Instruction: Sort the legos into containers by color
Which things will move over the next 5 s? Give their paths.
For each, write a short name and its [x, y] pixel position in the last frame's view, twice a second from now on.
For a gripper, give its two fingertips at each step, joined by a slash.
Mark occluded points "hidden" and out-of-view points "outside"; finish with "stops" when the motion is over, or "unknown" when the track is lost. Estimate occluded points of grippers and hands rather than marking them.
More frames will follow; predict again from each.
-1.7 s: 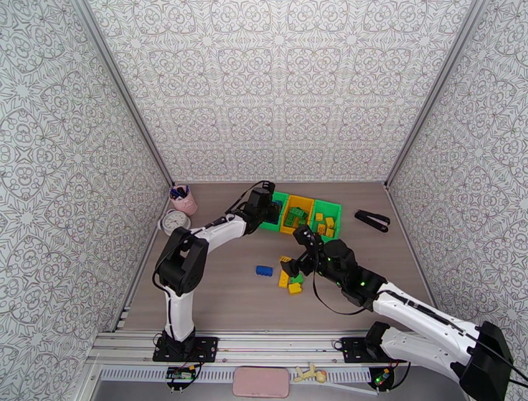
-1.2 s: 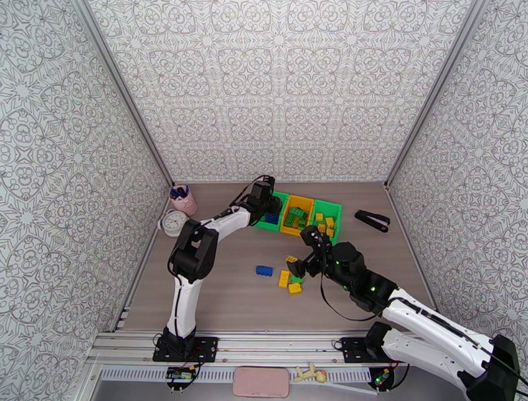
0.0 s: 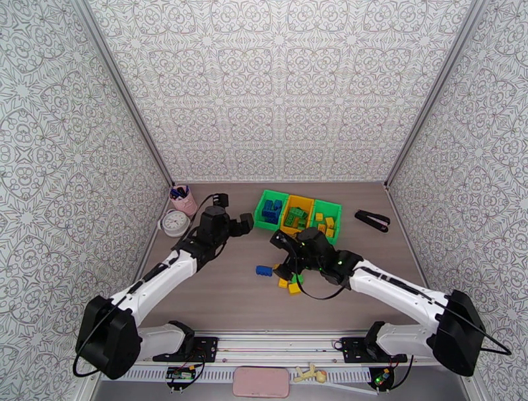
blue lego brick: [264, 271] [264, 271] hidden hidden [265, 260] [278, 218] hidden hidden hidden hidden [270, 212]
left gripper: [226, 210]/[249, 216] [202, 216]/[227, 222] [199, 218]/[223, 223] [198, 220]/[223, 226] [204, 223]/[229, 229] [229, 238]/[251, 247] [230, 242]/[252, 250] [231, 245]/[254, 254] [235, 248]/[257, 263] [243, 252]/[261, 276] [250, 257]/[266, 288]
right gripper: [275, 267]/[291, 252] [262, 275]/[269, 260] [262, 277]/[267, 264] [263, 275]/[266, 267] [263, 264]/[267, 256] [275, 221]/[281, 215] [269, 216]/[280, 209] [264, 211]/[278, 204] [266, 223]/[282, 217] [275, 246]/[291, 241] [283, 269]/[300, 265]

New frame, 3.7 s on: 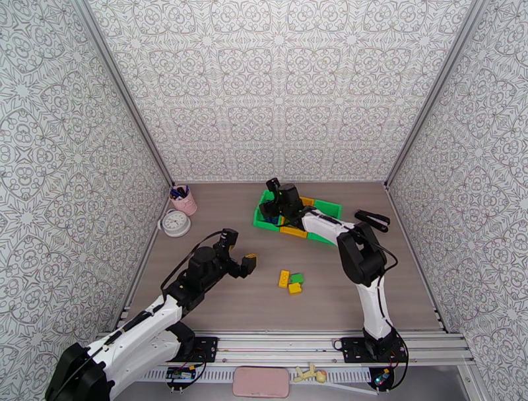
left gripper: [231, 246]/[254, 256] [238, 250]/[259, 268] [246, 254]/[263, 281] [253, 258]/[267, 293] [254, 261]/[267, 297] [255, 262]/[268, 298] [257, 262]/[269, 296] [259, 259]/[271, 293] [261, 257]/[274, 291] stops
right gripper: [262, 209]/[277, 202] [270, 232]/[286, 226] [278, 255]/[295, 251] [286, 278]/[304, 275] [287, 279]/[302, 277] [291, 281]/[302, 278] [294, 277]/[304, 275] [298, 265]/[308, 263] [301, 243]/[311, 242] [297, 221]/[309, 220] [296, 215]/[311, 214]

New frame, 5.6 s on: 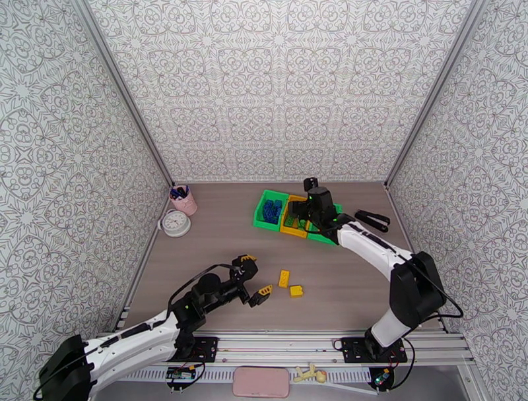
square yellow lego brick: [296, 291] [296, 291] [296, 291] hidden hidden hidden hidden hidden hidden [319, 220] [319, 220]
left gripper: [256, 258]/[271, 287] [253, 260]/[268, 290] [251, 262]/[265, 293] [254, 265]/[266, 298] [255, 266]/[266, 300] [255, 266]/[267, 298] [259, 263]/[273, 294] [263, 256]/[281, 284] [263, 253]/[285, 279] [263, 250]/[288, 274] [258, 249]/[282, 263]
right gripper: [294, 207]/[314, 206] [291, 244]/[310, 244] [287, 279]/[306, 279] [284, 293]/[304, 293] [288, 294]/[302, 293] [289, 291]/[301, 290] [298, 275]/[309, 274] [315, 241]/[326, 241] [316, 224]/[329, 224] [314, 212]/[330, 212] [318, 216]/[343, 215]

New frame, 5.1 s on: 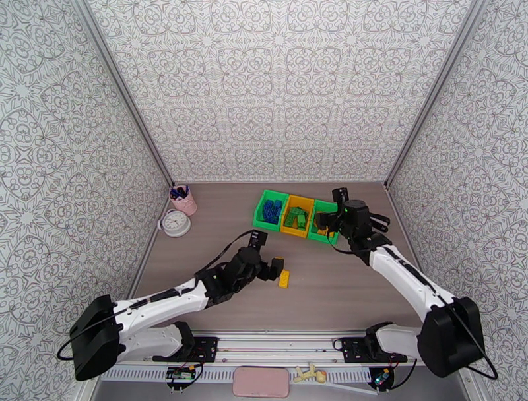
long yellow lego brick: [284, 279] [284, 279] [284, 279] [284, 279] hidden hidden hidden hidden hidden [323, 227] [323, 227]
left gripper: [257, 249]/[280, 260] [277, 265]/[295, 271] [278, 273]/[294, 278] [279, 277]/[291, 280] [285, 268]/[296, 270] [297, 250]/[308, 253] [310, 231]/[321, 234] [315, 216]/[328, 221] [290, 217]/[309, 228] [264, 218]/[291, 235] [209, 224]/[240, 230]
right gripper: [319, 217]/[346, 216] [329, 236]/[362, 234] [331, 241]/[365, 239] [333, 243]/[367, 242] [338, 242]/[372, 242] [341, 241]/[375, 241] [342, 242]/[375, 241] [342, 242]/[375, 241] [339, 238]/[372, 237] [336, 234]/[370, 233] [340, 232]/[376, 231]

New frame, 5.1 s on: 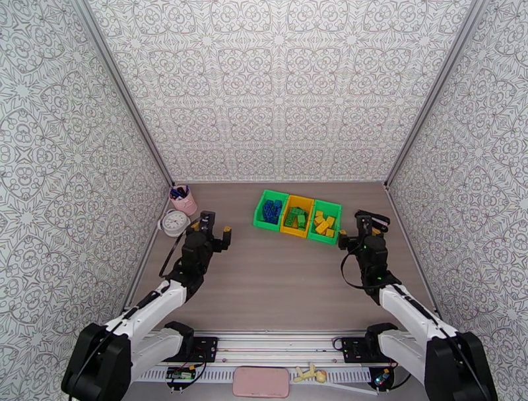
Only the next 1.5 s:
left gripper: [196, 225]/[228, 229] [186, 232]/[217, 234] [181, 231]/[212, 232] [177, 230]/[209, 230]

